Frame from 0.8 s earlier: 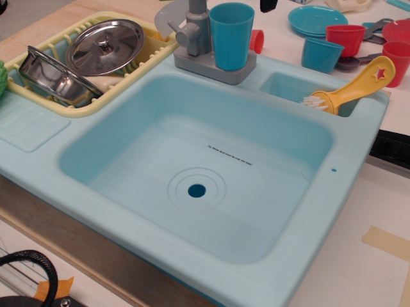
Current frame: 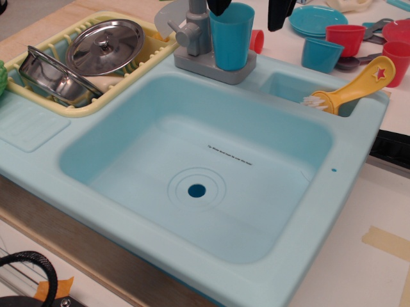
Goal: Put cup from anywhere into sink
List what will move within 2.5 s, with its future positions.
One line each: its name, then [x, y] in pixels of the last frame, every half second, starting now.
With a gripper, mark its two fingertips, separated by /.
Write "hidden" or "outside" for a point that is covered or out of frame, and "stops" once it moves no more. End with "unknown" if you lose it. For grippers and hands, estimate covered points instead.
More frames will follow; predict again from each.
teal plastic cup: [232, 35] [232, 35] [233, 35] [233, 36] [234, 40] [218, 41]
black robot gripper: [217, 15]/[272, 31] [225, 19]/[277, 32] [231, 29]/[276, 41] [236, 46]/[265, 56] [248, 55]/[254, 57] [234, 58]/[240, 61]

